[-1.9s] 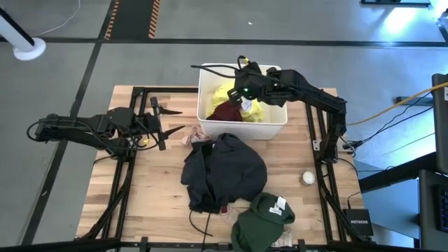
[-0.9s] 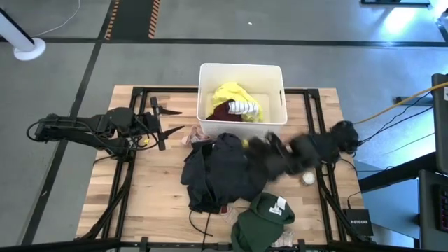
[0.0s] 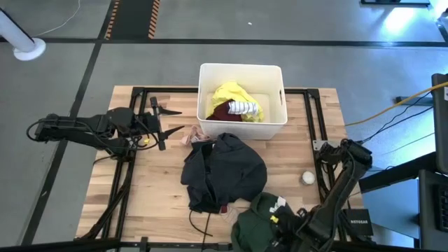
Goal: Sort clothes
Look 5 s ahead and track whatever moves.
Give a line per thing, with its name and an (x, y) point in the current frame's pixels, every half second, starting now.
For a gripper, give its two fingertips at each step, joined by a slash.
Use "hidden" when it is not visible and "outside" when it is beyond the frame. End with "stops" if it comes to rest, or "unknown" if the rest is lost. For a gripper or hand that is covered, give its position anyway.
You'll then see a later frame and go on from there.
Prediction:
white striped sock: hidden (282, 239) (274, 237) (261, 233) (248, 230) (230, 194) (210, 136) (222, 126) (234, 115) hidden (242, 110)
robot's left gripper: (182, 113)/(184, 125) (182, 113)/(184, 126) (182, 113)/(184, 126) (182, 113)/(185, 126) (187, 116)/(188, 128) (186, 114)/(188, 127) (168, 108)/(171, 120) (161, 105)/(164, 118) stops
robot's right gripper: (278, 237)/(284, 231) (282, 248)/(288, 242) (280, 245)/(285, 238) (290, 247)/(290, 246) (267, 248)/(267, 248) (228, 197)/(228, 197) (218, 144)/(219, 144) (226, 105)/(227, 104) (225, 98)/(226, 98) (218, 116)/(224, 110) (217, 171)/(221, 161)

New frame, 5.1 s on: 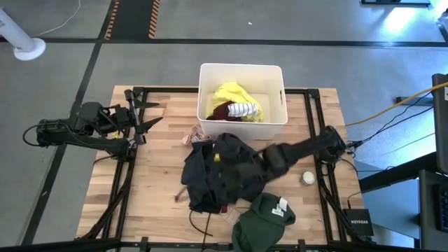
pink sock with red trim: (230, 213) hidden hidden hidden hidden hidden hidden (216, 157) (233, 94) (232, 104) (234, 110)
robot's right gripper: (218, 181)/(221, 171) (221, 210)/(223, 200) (224, 218)/(225, 209) (226, 212)/(227, 203) (227, 210)/(227, 204) (228, 211)/(228, 210) (220, 196)/(220, 195) (222, 145)/(222, 144) (242, 85)/(243, 85) (237, 84)/(238, 83) (236, 85)/(243, 81)

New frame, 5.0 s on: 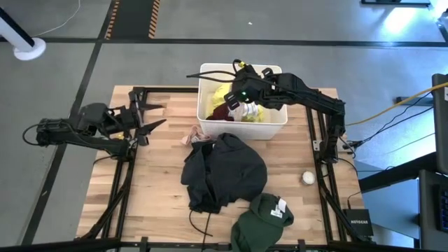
pink cloth: (197, 136) (197, 136) (197, 136) (197, 136) (197, 136) (197, 136) (197, 136) (197, 136) (190, 137) (188, 141) (186, 145)
robot's left gripper: (165, 107)/(168, 120) (178, 111)/(181, 122) (177, 117)/(180, 127) (184, 125)/(187, 134) (187, 130)/(189, 139) (190, 133)/(192, 142) (189, 132)/(190, 139) (187, 136)/(187, 136) (182, 134)/(182, 135) (177, 130)/(177, 130) (178, 137)/(178, 137)
robot's right gripper: (236, 85)/(243, 81) (234, 102)/(243, 94) (237, 130)/(245, 120) (242, 157)/(250, 146) (236, 170)/(244, 158) (236, 173)/(243, 161) (235, 173)/(242, 161) (235, 173)/(242, 161) (235, 173)/(242, 161) (226, 165)/(233, 155) (202, 157)/(208, 148)

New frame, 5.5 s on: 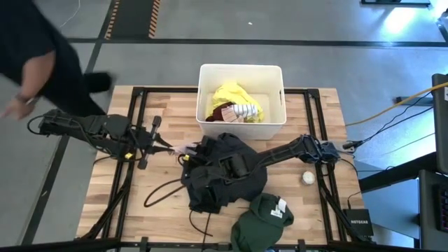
pink cloth: (184, 150) (182, 150) (182, 150) (184, 146) (192, 130) (207, 124) (222, 118) (237, 111) (232, 110) stops
robot's left gripper: (175, 149)/(175, 149) (175, 151)/(175, 151) (175, 150)/(175, 152) (177, 144)/(175, 151) (174, 138)/(173, 146) (174, 138)/(173, 146) (174, 138)/(173, 146) (175, 139)/(174, 147) (175, 139)/(174, 148) (176, 140)/(174, 148) (178, 148)/(177, 155)
robot's right gripper: (183, 159)/(187, 148) (182, 153)/(183, 150) (183, 150)/(183, 149) (188, 142)/(189, 141) (203, 119)/(204, 118) (226, 81)/(226, 81) (242, 81)/(243, 80) (241, 91)/(245, 88) (228, 108)/(237, 99) (225, 174)/(229, 161) (233, 179)/(236, 166)

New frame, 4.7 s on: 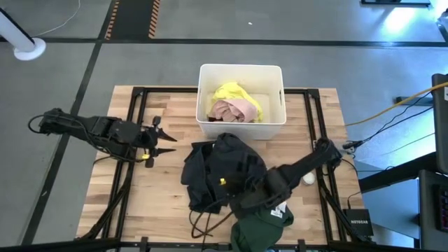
dark green garment: (260, 223) (260, 223) (260, 223) (260, 223) (259, 220) (258, 218) (244, 220) (233, 198) (228, 164) (231, 115) (244, 57)
robot's right gripper: (229, 183)/(232, 170) (232, 176)/(236, 164) (248, 218)/(254, 206) (256, 225)/(262, 214) (260, 216)/(265, 207) (260, 210)/(261, 209) (246, 214)/(246, 212) (231, 194)/(232, 192) (233, 149)/(235, 148) (241, 91)/(243, 90) (257, 31)/(259, 30)

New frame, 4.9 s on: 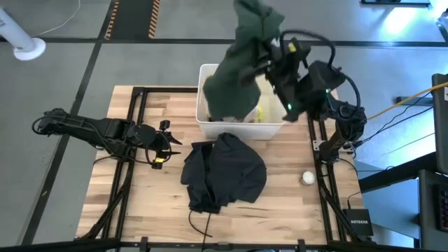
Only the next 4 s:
dark green garment: (240, 63) (249, 60) (244, 91) (237, 104) (245, 104) (249, 105) stops
robot's left gripper: (182, 145)/(181, 152) (183, 145)/(181, 152) (183, 145)/(181, 152) (183, 145)/(181, 152) (183, 145)/(181, 152) (186, 143)/(184, 151) (191, 149)/(189, 157) (191, 156)/(189, 163) (193, 156)/(190, 163)
robot's right gripper: (255, 38)/(257, 37) (251, 44)/(253, 43) (250, 82)/(252, 82) (242, 94)/(247, 92) (234, 89)/(243, 83) (231, 162)/(236, 151) (244, 186)/(249, 175) (243, 168)/(247, 158) (237, 163)/(241, 153)

